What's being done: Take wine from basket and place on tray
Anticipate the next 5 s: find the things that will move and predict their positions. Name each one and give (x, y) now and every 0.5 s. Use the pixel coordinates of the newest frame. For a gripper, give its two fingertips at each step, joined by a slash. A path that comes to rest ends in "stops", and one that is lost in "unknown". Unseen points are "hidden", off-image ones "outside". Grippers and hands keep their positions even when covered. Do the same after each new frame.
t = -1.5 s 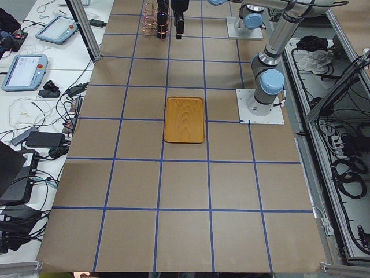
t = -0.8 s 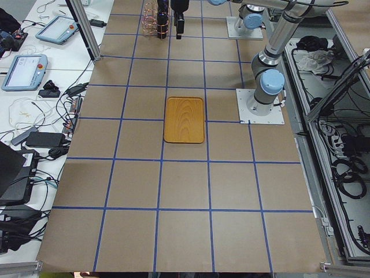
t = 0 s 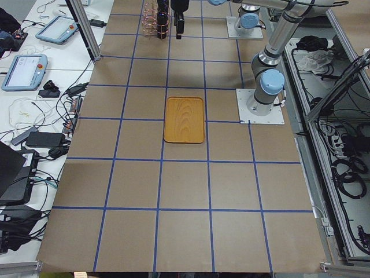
dark wine bottle: (163, 18) (163, 18) (163, 18) (163, 17) (163, 14) (163, 9) (165, 4) (177, 18) (177, 33) (177, 46) (178, 47)
robot's right gripper: outside outside (163, 2)/outside (165, 3)/outside outside outside outside (181, 4)/(183, 1) (178, 26)/(179, 23) (179, 35)/(180, 32) (180, 37)/(182, 34)

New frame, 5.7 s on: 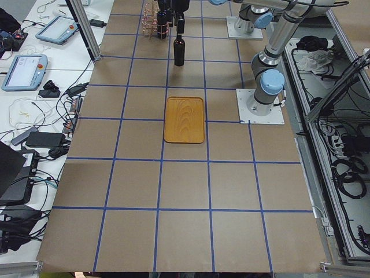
dark wine bottle: (179, 49) (179, 49) (179, 49) (179, 49) (179, 49) (179, 49) (179, 49) (179, 49) (180, 49) (182, 58) (183, 79)
robot's left gripper: (179, 39)/(177, 27) (179, 39)/(177, 27) (179, 39)/(177, 27) (178, 39)/(176, 27) (174, 40)/(172, 28) (169, 35)/(167, 23) (171, 33)/(169, 22) (177, 35)/(176, 26) (179, 35)/(179, 32) (180, 36)/(181, 33) (184, 59)/(184, 55)
robot's right gripper: (171, 27)/(176, 19) outside outside outside outside outside outside stops

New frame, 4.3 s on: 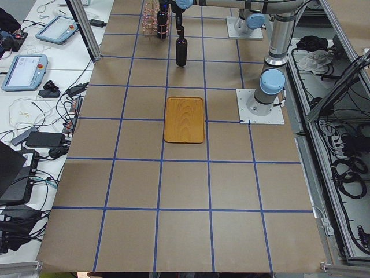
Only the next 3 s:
dark wine bottle: (182, 49) (183, 71) (184, 92) (185, 104) (185, 107) stops
robot's left gripper: (180, 35)/(180, 31) (182, 46)/(182, 42) (185, 78)/(186, 74) (182, 92)/(182, 88) (184, 95)/(184, 90) (183, 97)/(185, 89) (179, 81)/(180, 67)

